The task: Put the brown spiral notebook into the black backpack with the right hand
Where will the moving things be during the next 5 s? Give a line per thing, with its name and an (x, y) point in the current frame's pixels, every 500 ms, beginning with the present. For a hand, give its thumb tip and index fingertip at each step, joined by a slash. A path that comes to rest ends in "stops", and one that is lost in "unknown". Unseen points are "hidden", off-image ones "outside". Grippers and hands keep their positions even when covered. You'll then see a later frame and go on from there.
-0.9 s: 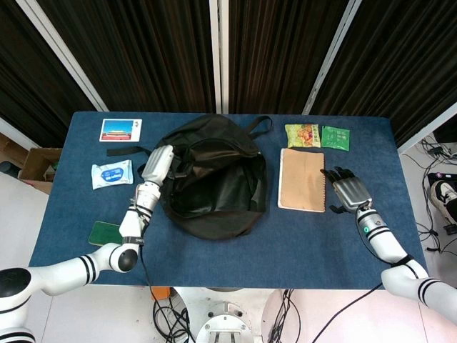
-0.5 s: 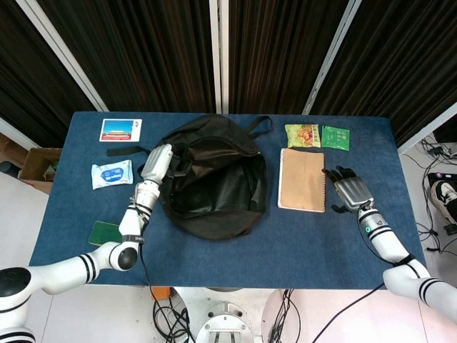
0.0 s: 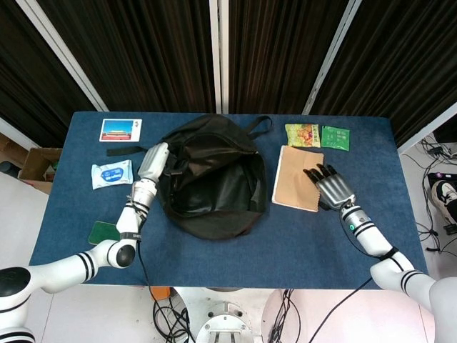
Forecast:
brown spiral notebook: (298, 179) (291, 177) (290, 177) (285, 168) (278, 158) (277, 157) (281, 162) (291, 177) (277, 180) (226, 193) (213, 189)
black backpack: (211, 177) (210, 177) (209, 177) (209, 177) (207, 177) (206, 176) (206, 176) (205, 176) (203, 175) stops
left robot hand: (181, 171)/(177, 156) (172, 171)/(169, 154) (170, 170)/(167, 153) (168, 168)/(165, 151) (164, 166)/(161, 149) (162, 166)/(159, 149) (161, 165)/(159, 148) (162, 161)/(160, 146) (162, 157)/(160, 142) (159, 156)/(159, 142) (158, 159)/(159, 145)
right robot hand: (316, 201)/(303, 170) (290, 202)/(275, 177) (293, 197)/(279, 174) (284, 189)/(271, 168) (276, 175)/(264, 155) (273, 173)/(267, 157) (280, 177)/(276, 164) (301, 186)/(299, 177) (288, 198)/(284, 190) (238, 212)/(232, 207) (218, 204)/(212, 198)

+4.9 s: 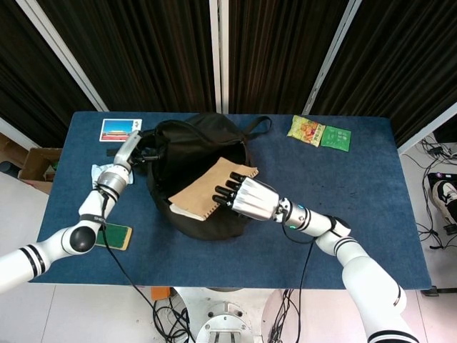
brown spiral notebook: (213, 189) (215, 189) (216, 187) (213, 184) (211, 187) (208, 189) (207, 189) (201, 187) stops
black backpack: (201, 175) (201, 175) (199, 175) (198, 175) (194, 176) stops
left robot hand: (158, 158)/(159, 144) (158, 162)/(160, 147) (156, 164)/(158, 150) (153, 163)/(155, 148) (148, 160)/(149, 147) (145, 164)/(148, 150) (144, 165)/(147, 151) (140, 163)/(144, 149) (139, 166)/(143, 151) (154, 188)/(156, 170) (143, 197)/(150, 170)
right robot hand: (218, 204)/(213, 198) (214, 203)/(209, 197) (211, 201)/(205, 195) (207, 199)/(200, 193) (215, 196)/(210, 189) (227, 190)/(214, 177) (227, 184)/(211, 169) (219, 181)/(205, 166) (222, 179)/(208, 163) (293, 191)/(279, 165) (359, 197)/(357, 158)

